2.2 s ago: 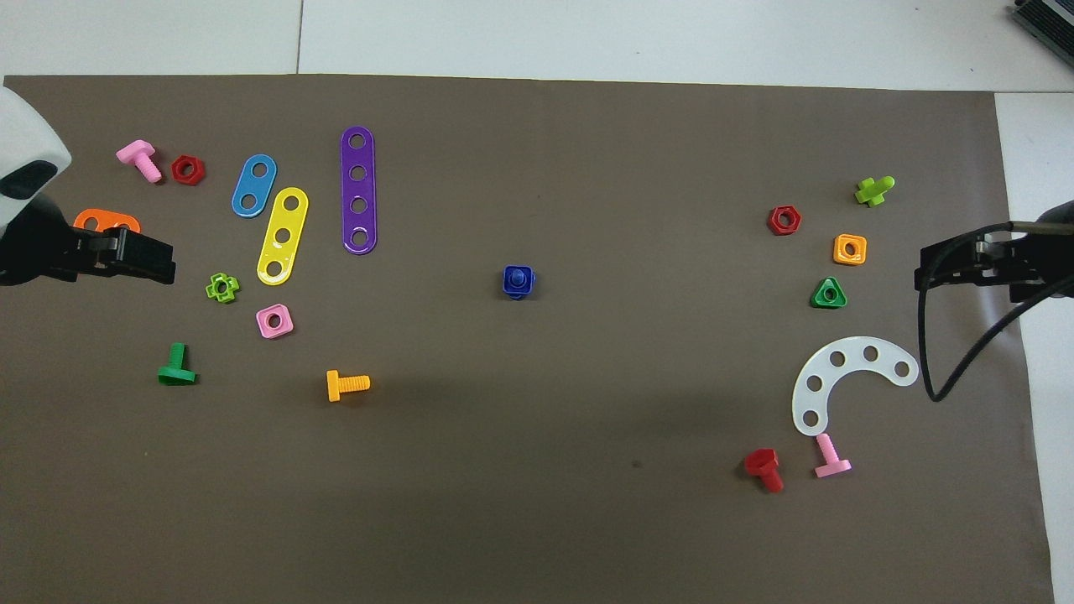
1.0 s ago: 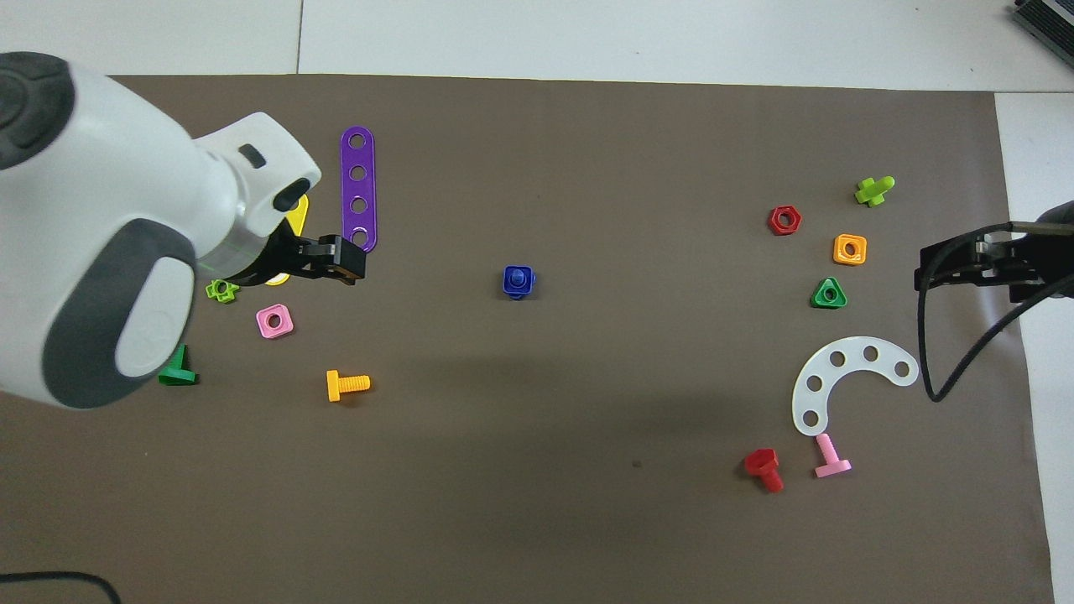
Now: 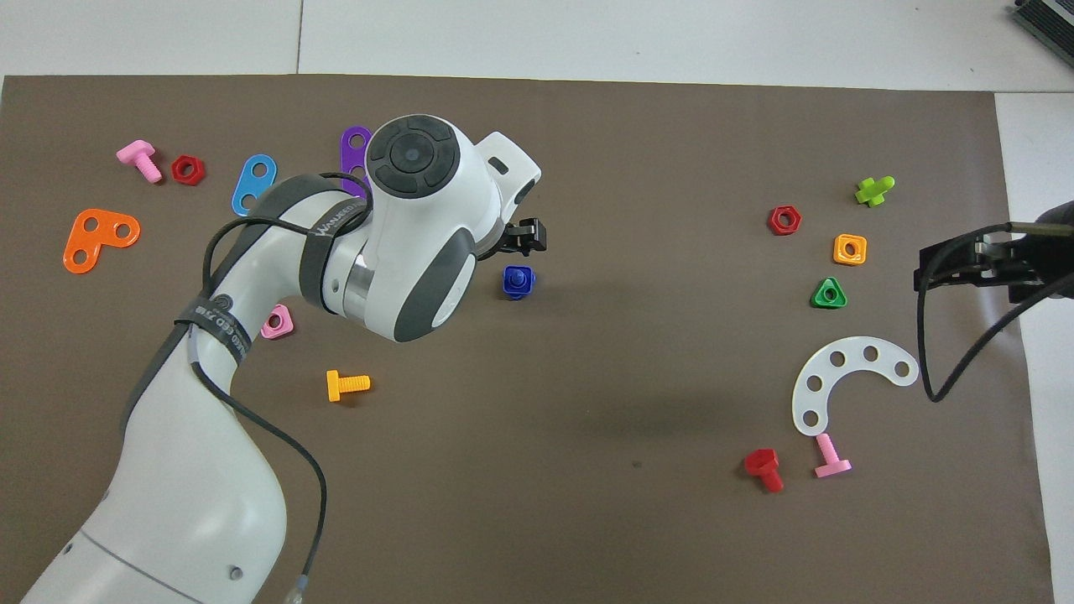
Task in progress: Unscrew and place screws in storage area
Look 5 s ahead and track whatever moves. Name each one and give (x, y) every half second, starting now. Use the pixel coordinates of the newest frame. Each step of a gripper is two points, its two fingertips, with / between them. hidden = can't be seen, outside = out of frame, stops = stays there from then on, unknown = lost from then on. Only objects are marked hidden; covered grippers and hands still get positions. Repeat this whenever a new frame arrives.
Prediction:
robot's left gripper: (523, 246)/(460, 249) (540, 250)/(482, 249) (543, 269)/(490, 264) (540, 273)/(491, 267) (540, 281)/(495, 274) (541, 284)/(501, 278) stops

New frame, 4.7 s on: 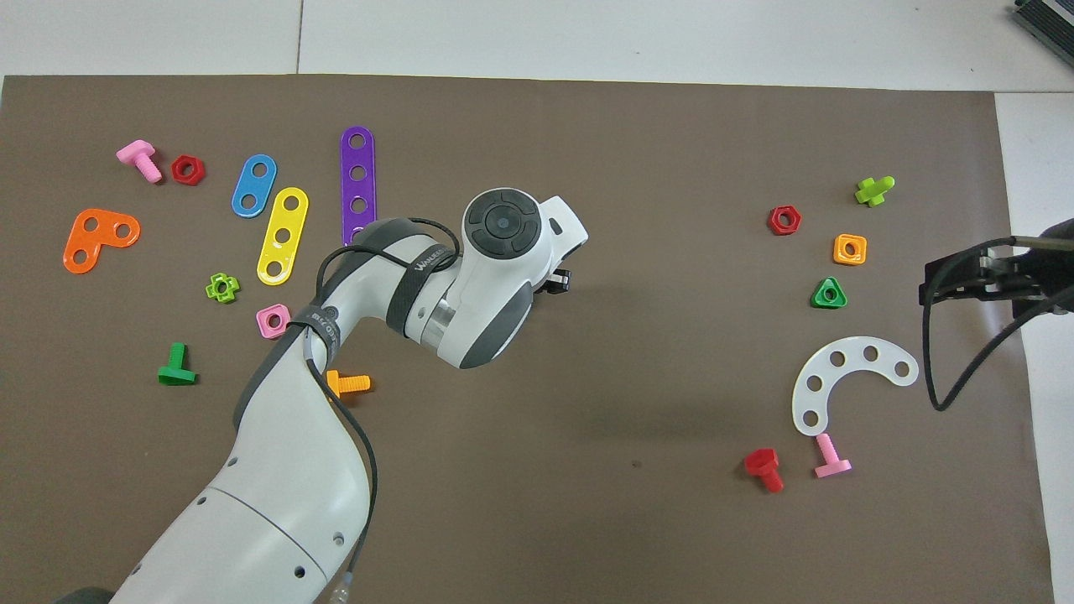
blue square nut: hidden hidden hidden (450, 229) (359, 245) (323, 279) (339, 283) (350, 286) stops
robot's left gripper: (535, 283)/(506, 279) (532, 286)/(504, 281) (534, 277)/(504, 273) (456, 227)/(425, 227) (352, 240)/(323, 235) (335, 285)/(307, 278) (351, 286)/(323, 280) (363, 288)/(335, 282) (362, 294)/(334, 288) (368, 290)/(313, 279) (314, 248)/(253, 242)
robot's right gripper: (1016, 308)/(927, 296) (1017, 308)/(927, 295) (1017, 308)/(927, 296) (1000, 285)/(913, 274) (807, 258)/(725, 245) (625, 244)/(556, 233) (566, 257)/(506, 250) (535, 269)/(492, 267) (537, 281)/(503, 280) stops

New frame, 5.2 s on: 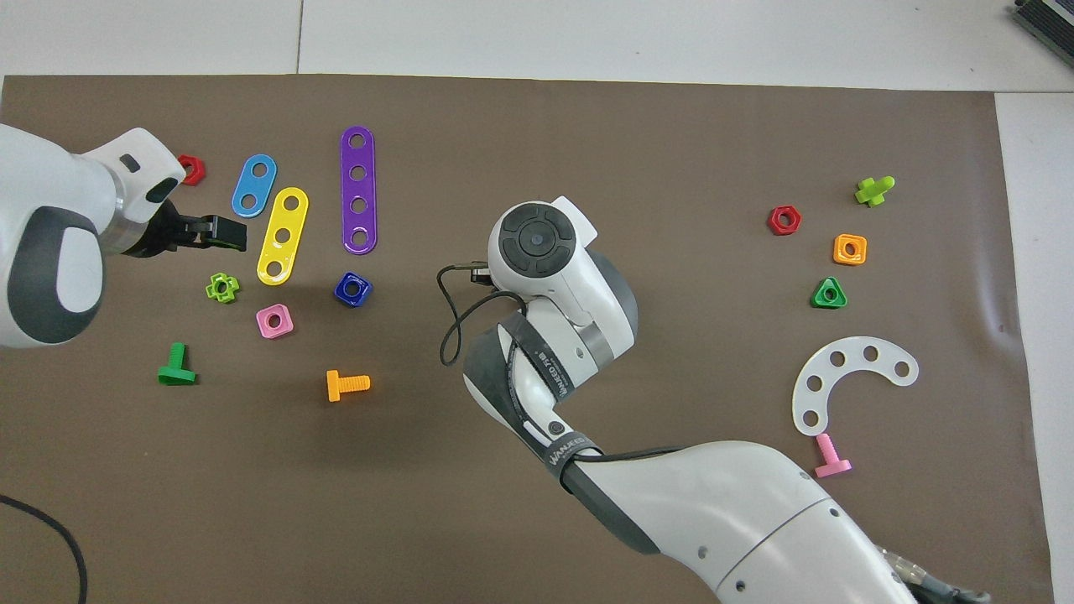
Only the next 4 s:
blue screw: hidden hidden hidden (769, 259) (774, 292) stops
robot's left gripper: (252, 240)/(188, 239) (178, 228)/(101, 226) (161, 229)/(76, 225) (151, 253)/(63, 248) (169, 271)/(82, 262) (167, 291)/(78, 282) (160, 290)/(71, 283) (157, 277)/(68, 270) (160, 269)/(70, 261)
robot's right gripper: (533, 281)/(509, 280) (529, 278)/(517, 278) (603, 233)/(590, 231) (787, 263)/(774, 261) (786, 291)/(774, 289) (819, 271)/(774, 266) (996, 238)/(912, 228) (1035, 287)/(942, 276) (1023, 291)/(932, 281)

